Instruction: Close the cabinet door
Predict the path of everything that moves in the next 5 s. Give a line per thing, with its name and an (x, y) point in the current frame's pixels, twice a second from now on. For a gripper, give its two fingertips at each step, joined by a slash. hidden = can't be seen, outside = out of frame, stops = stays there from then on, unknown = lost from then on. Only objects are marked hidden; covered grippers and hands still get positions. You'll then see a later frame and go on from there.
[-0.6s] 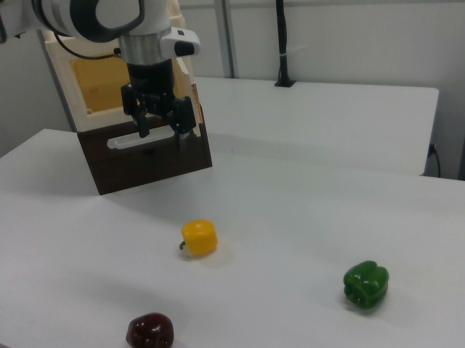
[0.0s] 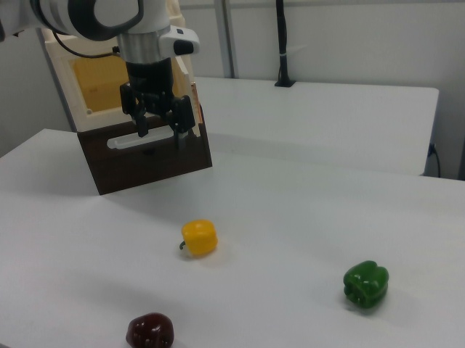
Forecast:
cream cabinet door with orange handle: (185, 86) (185, 86) (185, 86) (185, 86) (185, 86) (179, 87) (163, 87) (147, 88) (135, 84) (129, 81) (129, 79)
black robot gripper: (143, 136)/(179, 147) (152, 142)/(170, 148) (164, 144)/(167, 145) (188, 121)/(192, 119) (211, 98)/(217, 94) (214, 85)/(220, 81) (183, 88)/(190, 85) (152, 92)/(159, 90) (126, 91)/(133, 88) (110, 88)/(117, 85) (109, 87)/(115, 83)

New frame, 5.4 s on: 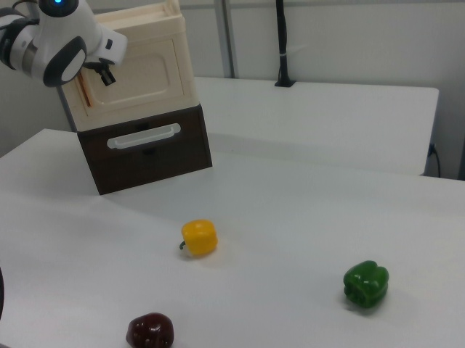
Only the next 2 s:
black robot gripper: (108, 85)/(114, 81) (121, 110)/(126, 108) (134, 136)/(138, 135) (139, 155)/(147, 158) (120, 156)/(147, 166)

